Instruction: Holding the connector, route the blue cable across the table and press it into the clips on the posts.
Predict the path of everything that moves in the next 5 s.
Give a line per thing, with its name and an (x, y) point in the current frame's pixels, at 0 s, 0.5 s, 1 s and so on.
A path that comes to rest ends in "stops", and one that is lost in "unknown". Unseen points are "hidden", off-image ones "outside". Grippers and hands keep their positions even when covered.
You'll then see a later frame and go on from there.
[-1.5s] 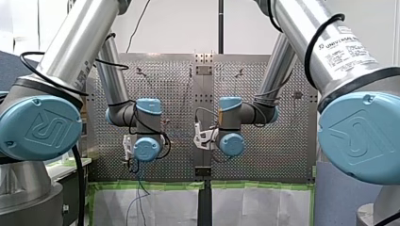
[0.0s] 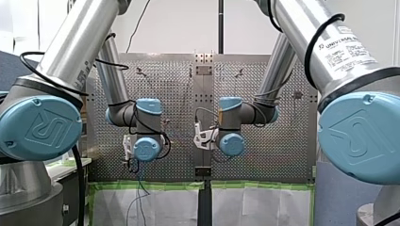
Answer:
thin blue cable: (140, 184) (140, 184) (140, 184) (140, 184) (140, 184) (140, 183) (139, 180) (138, 178) (136, 173) (135, 167) (133, 161)
robot's left gripper: (163, 136) (163, 136) (163, 137) (163, 137) (163, 136) (163, 136) (163, 127) (162, 128) (157, 122) (150, 111) (145, 97)
robot's right gripper: (214, 135) (214, 135) (214, 135) (214, 135) (214, 135) (213, 135) (211, 139) (209, 137) (198, 111) (191, 111) (183, 104)

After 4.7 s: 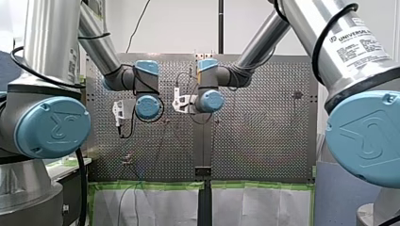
thin blue cable: (134, 165) (132, 159) (131, 155) (130, 152) (129, 149) stops
robot's left gripper: (148, 106) (143, 92) (138, 88) (135, 85) (131, 78) (127, 71) (122, 70) (125, 73) (126, 72) (128, 74) (126, 76)
robot's right gripper: (188, 108) (180, 100) (177, 90) (173, 81) (168, 67) (164, 58) (161, 66) (160, 67) (163, 68) (165, 69) (170, 70)

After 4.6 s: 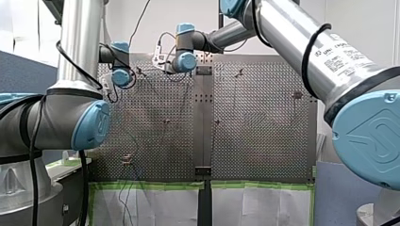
robot's left gripper: (128, 75) (127, 76) (125, 79) (125, 75) (125, 80) (129, 74) (141, 72) (143, 69) (148, 68) (151, 68) (151, 68)
robot's right gripper: (166, 70) (171, 70) (172, 71) stops

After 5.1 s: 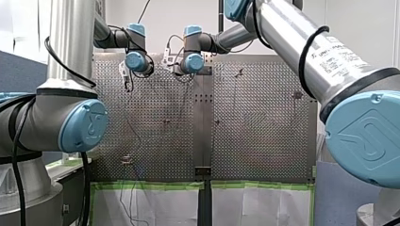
thin blue cable: (136, 144) (136, 145) (136, 149) (136, 153) (137, 157) (138, 160) (138, 160) (138, 159) stops
robot's left gripper: (151, 68) (150, 74) (149, 83) (146, 101) (145, 113) (148, 121) (150, 121) (149, 124) (151, 119) (151, 118) (150, 124)
robot's right gripper: (175, 71) (175, 73) (176, 86) (178, 98) (179, 111) (179, 116) (184, 124) (189, 123) (194, 122) (197, 122) (199, 122)

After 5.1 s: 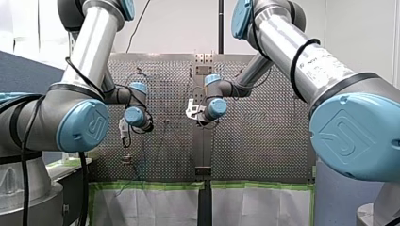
thin blue cable: (138, 156) (138, 156) (138, 153) (137, 149) (138, 147) (139, 144) (139, 141) (139, 141) (140, 140) (139, 139) (141, 135)
robot's left gripper: (151, 125) (155, 124) (155, 120) (165, 114) (172, 116) (177, 111) (178, 121) (180, 124) (179, 122) (181, 118) (178, 115)
robot's right gripper: (199, 122) (201, 122) (201, 122) (201, 122) (202, 121) (202, 121) (202, 121) (202, 121) (202, 121) (202, 117) (203, 106)

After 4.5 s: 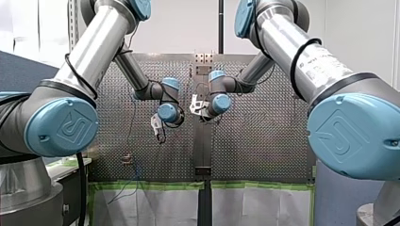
thin blue cable: (139, 139) (141, 135) (143, 129) (144, 122) (143, 113) (144, 110) (145, 111) stops
robot's left gripper: (181, 118) (178, 115) (179, 102) (179, 87) (175, 69) (177, 64) (177, 71) (177, 70) (179, 76) (178, 80) (173, 76)
robot's right gripper: (202, 117) (203, 106) (203, 92) (204, 74) (207, 55) (208, 65) (210, 71) (213, 71) (219, 74) (223, 75) (224, 75)

